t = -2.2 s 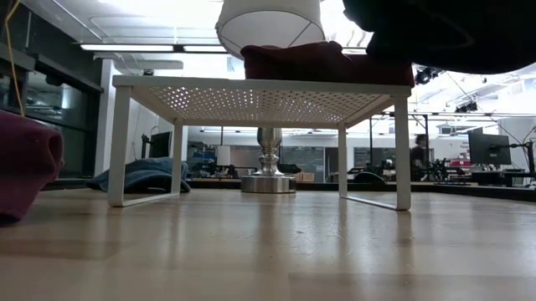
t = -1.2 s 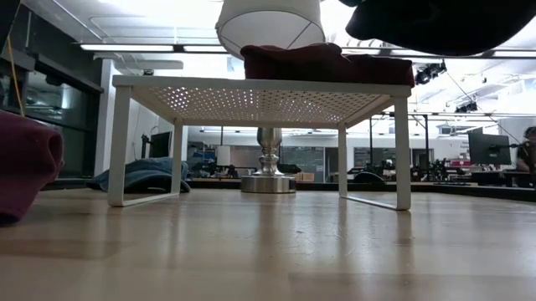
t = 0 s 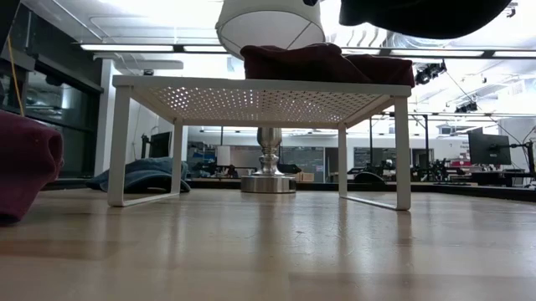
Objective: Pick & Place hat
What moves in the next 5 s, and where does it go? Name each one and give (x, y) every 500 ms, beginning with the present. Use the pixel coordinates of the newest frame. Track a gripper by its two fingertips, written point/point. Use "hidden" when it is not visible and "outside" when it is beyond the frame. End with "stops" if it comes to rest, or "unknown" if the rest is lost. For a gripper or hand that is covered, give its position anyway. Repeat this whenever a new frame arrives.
dark baseball cap: (424, 8) (427, 7) hidden hidden hidden hidden hidden (202, 42) (213, 60) stops
robot's left gripper: outside outside outside outside outside outside outside (211, 40)/(210, 40) (208, 64)/(206, 63) (213, 65)/(208, 62) (212, 68)/(199, 58)

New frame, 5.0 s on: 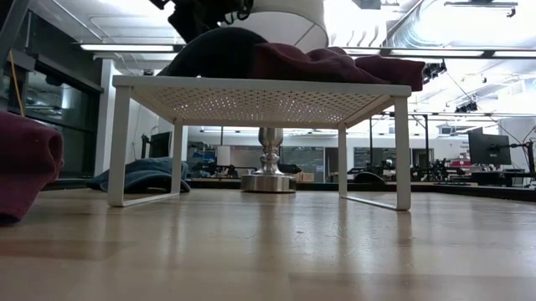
robot's left gripper: (212, 68)/(199, 58) (212, 67)/(199, 57) (211, 47)/(199, 35) (203, 28)/(193, 12) outside outside outside outside outside outside outside

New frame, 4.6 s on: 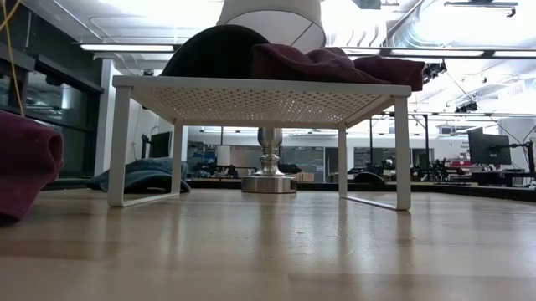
maroon fabric hat: (22, 166) (22, 166) (22, 167) (22, 175) (19, 186) (12, 188) (8, 183) (24, 105) hidden hidden hidden

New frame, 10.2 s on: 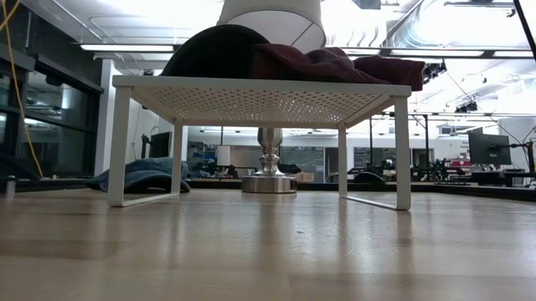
maroon fabric hat: hidden hidden (209, 2) (249, 2) (289, 1) hidden hidden (292, 1) (294, 5) (293, 6) hidden
robot's left gripper: outside outside outside outside outside outside outside outside (169, 31)/(171, 28) stops

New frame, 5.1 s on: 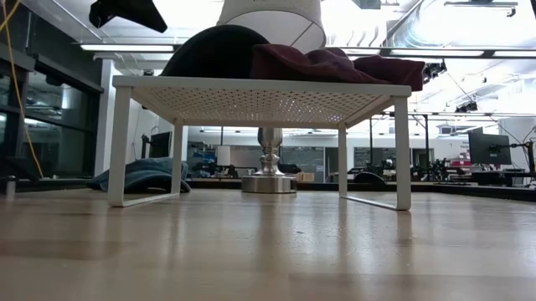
maroon fabric hat: hidden hidden (279, 9) (303, 25) (311, 30) (316, 32) (322, 33) (325, 33) stops
robot's right gripper: outside outside outside (306, 29)/(308, 29) (311, 51)/(313, 52) (316, 58)/(322, 59) (315, 41)/(336, 48) outside/(327, 10) (303, 14)/(322, 31) (295, 47)/(314, 59) (298, 48)/(312, 58)

